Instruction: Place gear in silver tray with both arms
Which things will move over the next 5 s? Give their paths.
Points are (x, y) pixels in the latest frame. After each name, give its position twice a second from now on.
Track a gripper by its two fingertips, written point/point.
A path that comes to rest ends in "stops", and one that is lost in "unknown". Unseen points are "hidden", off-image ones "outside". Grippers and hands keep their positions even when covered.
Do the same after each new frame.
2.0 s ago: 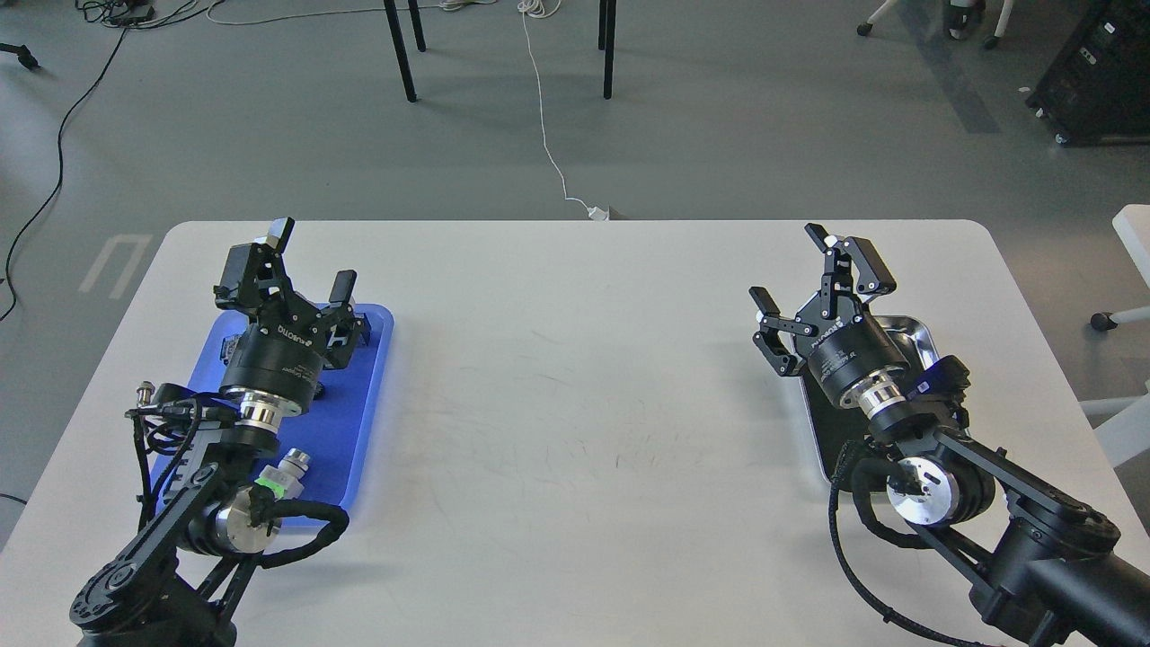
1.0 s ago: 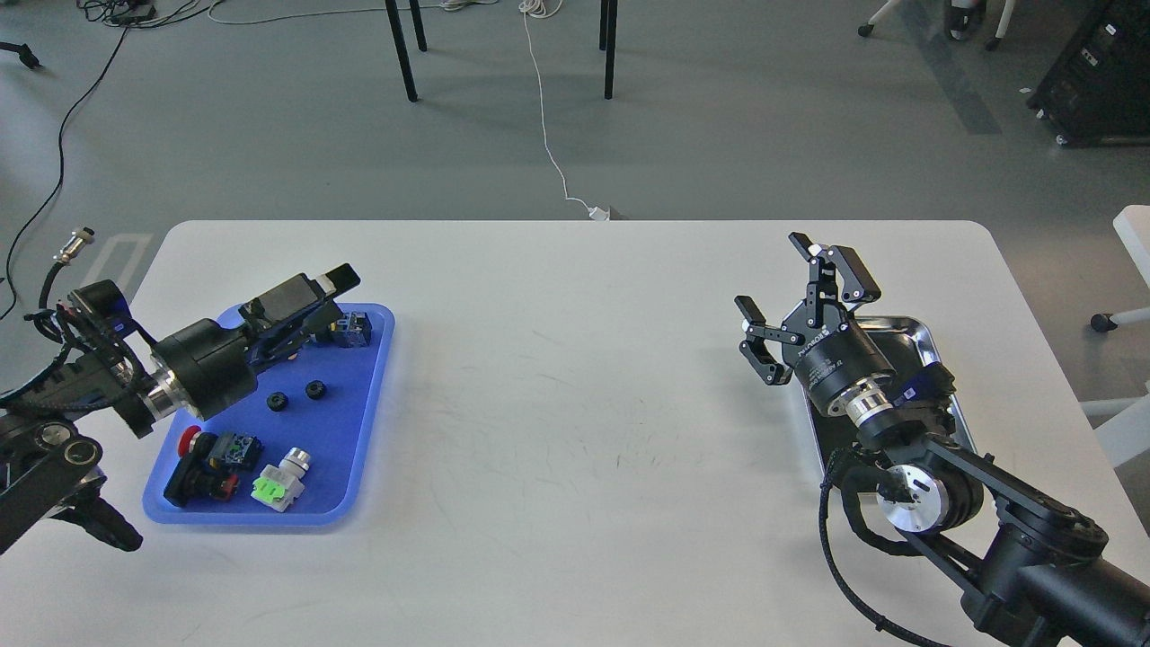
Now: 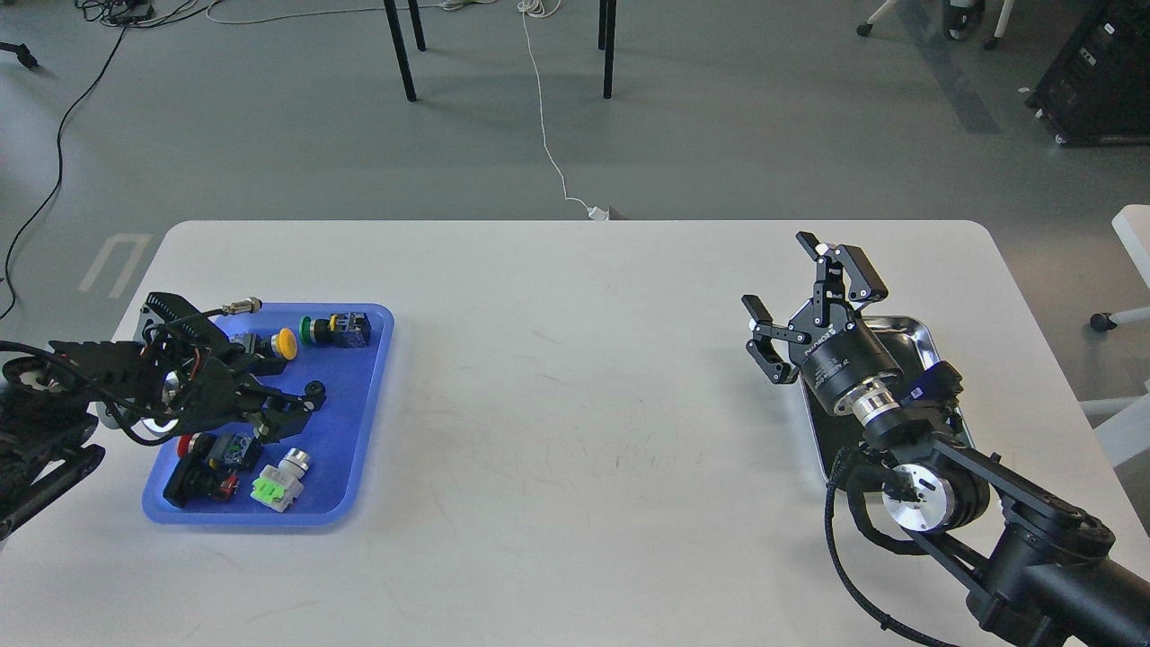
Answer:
small black gear: (314, 388) (314, 388) (318, 375) (469, 316) (622, 400) (622, 417) hidden (622, 417) stops
robot's left gripper: (322, 400)/(287, 371) (323, 397)/(306, 383) (317, 387)/(310, 380) (456, 300)/(449, 290) (629, 397)/(624, 386) (631, 422)/(623, 406) (650, 435)/(624, 378) (586, 241)/(549, 250) (342, 260)/(363, 307) (234, 225)/(299, 274) (236, 225)/(301, 274)
robot's right gripper: (801, 235)/(750, 292) (800, 236)/(750, 293) (802, 235)/(750, 293) (832, 230)/(779, 286) (886, 233)/(829, 286) (886, 238)/(829, 291) (885, 243)/(828, 296) (845, 208)/(803, 269) (666, 300)/(699, 317) (653, 441)/(681, 388) (621, 442)/(639, 395)

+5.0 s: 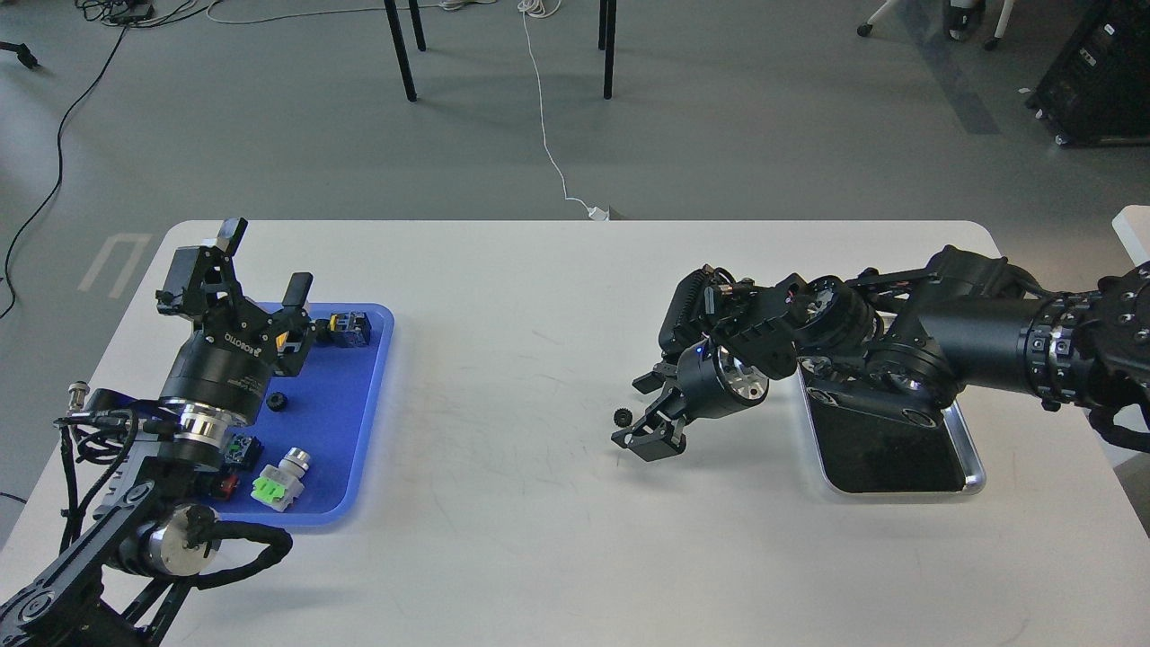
small black gear: (622, 417) (622, 417) (622, 417) (620, 412) (648, 365) (825, 318) (897, 347) (859, 370) (855, 372) hidden hidden
robot's left gripper: (236, 225)/(301, 274) (236, 225)/(301, 274) (236, 226)/(302, 275) (239, 226)/(305, 275) (240, 226)/(305, 275) (243, 228)/(308, 276) (255, 231)/(321, 278) (255, 230)/(322, 278) (253, 229)/(320, 276) (249, 224)/(315, 272) (373, 297)/(346, 314)
robot's right gripper: (621, 442)/(639, 396) (613, 440)/(627, 401) (615, 436)/(625, 410) (616, 430)/(619, 420) (641, 383)/(645, 374) (832, 320)/(838, 312) (895, 360)/(903, 352) (851, 384)/(878, 355) (828, 347)/(870, 304) (758, 189)/(772, 235) (817, 218)/(773, 277)

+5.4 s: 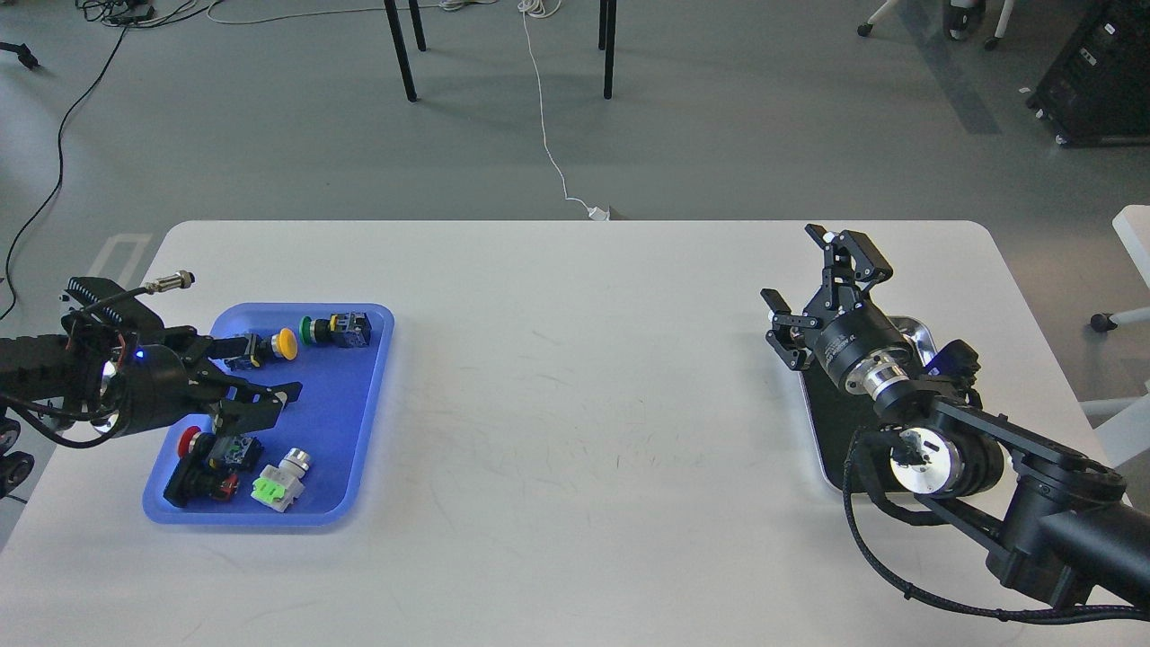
small black gear: (277, 401) (277, 401) (277, 401) (277, 401) (290, 379) (496, 334) (639, 395) (642, 440) hidden (631, 437) (631, 437)
robot's left gripper: (301, 384)/(255, 349) (291, 405)/(256, 381) (293, 410)/(261, 388) (292, 406)/(276, 396) (294, 385)/(285, 378) (482, 323)/(475, 312) (660, 402)/(655, 387) (658, 449)/(653, 432) (659, 463)/(640, 402) (630, 284)/(590, 285) (307, 210)/(347, 265)
robot's right gripper: (810, 227)/(768, 286) (810, 227)/(768, 286) (810, 231)/(768, 289) (811, 231)/(769, 290) (812, 230)/(770, 289) (831, 226)/(787, 285) (849, 232)/(805, 290) (857, 239)/(813, 297) (856, 239)/(812, 296) (836, 239)/(797, 298) (717, 255)/(725, 307)

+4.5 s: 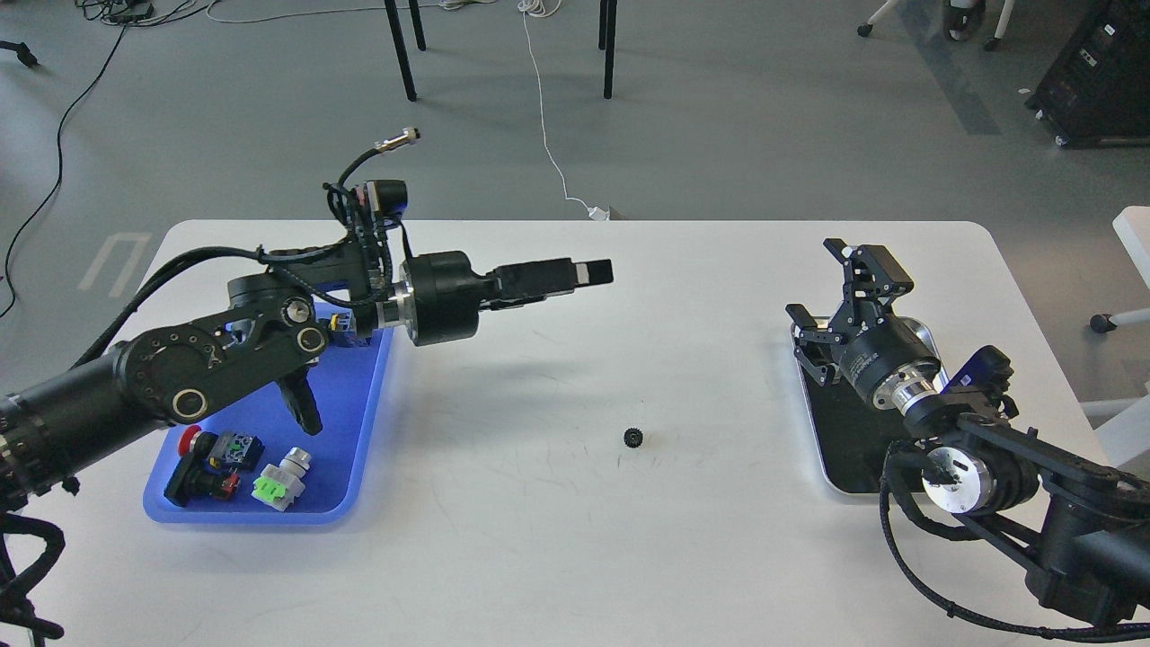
small black gear: (631, 437) (631, 437) hidden hidden hidden (631, 437) (630, 434) (629, 429) (628, 423) (667, 411) (777, 404)
robot's left gripper: (605, 264)/(571, 281) (292, 214)/(335, 269) (240, 228)/(301, 278) (248, 235)/(313, 282) stops
robot's right gripper: (828, 242)/(792, 302) (704, 257)/(719, 305) (588, 398)/(624, 350) (619, 423)/(634, 379) (626, 462)/(642, 419) (634, 454)/(648, 416) (632, 457)/(642, 430) (637, 443)/(642, 431) (636, 435)/(640, 423) (627, 404)/(632, 393) (719, 371)/(723, 359)

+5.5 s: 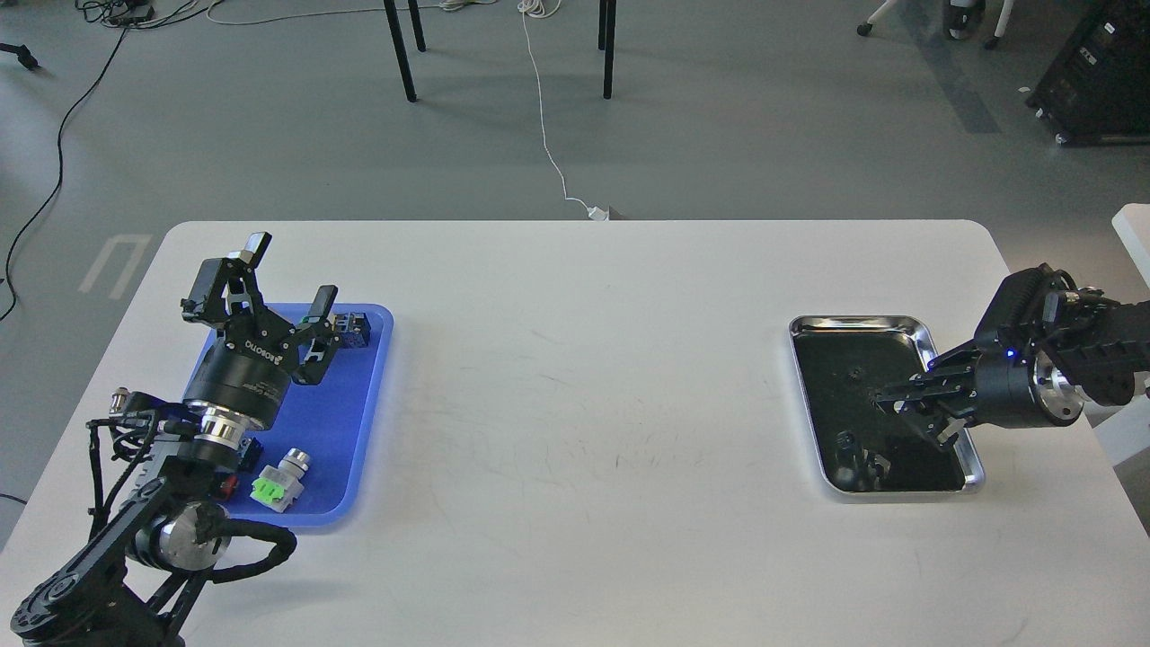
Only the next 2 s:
small black gear: (884, 397) (876, 427) (875, 436) (875, 437) hidden
robot's left gripper: (262, 239)/(327, 286) (266, 240)/(331, 287) (268, 241)/(332, 288) (265, 243)/(330, 290) (281, 257)/(345, 302)
robot's right gripper: (884, 408)/(891, 397) (879, 440)/(893, 418) (836, 395)/(875, 349) (737, 229)/(768, 256) (736, 203)/(707, 266)

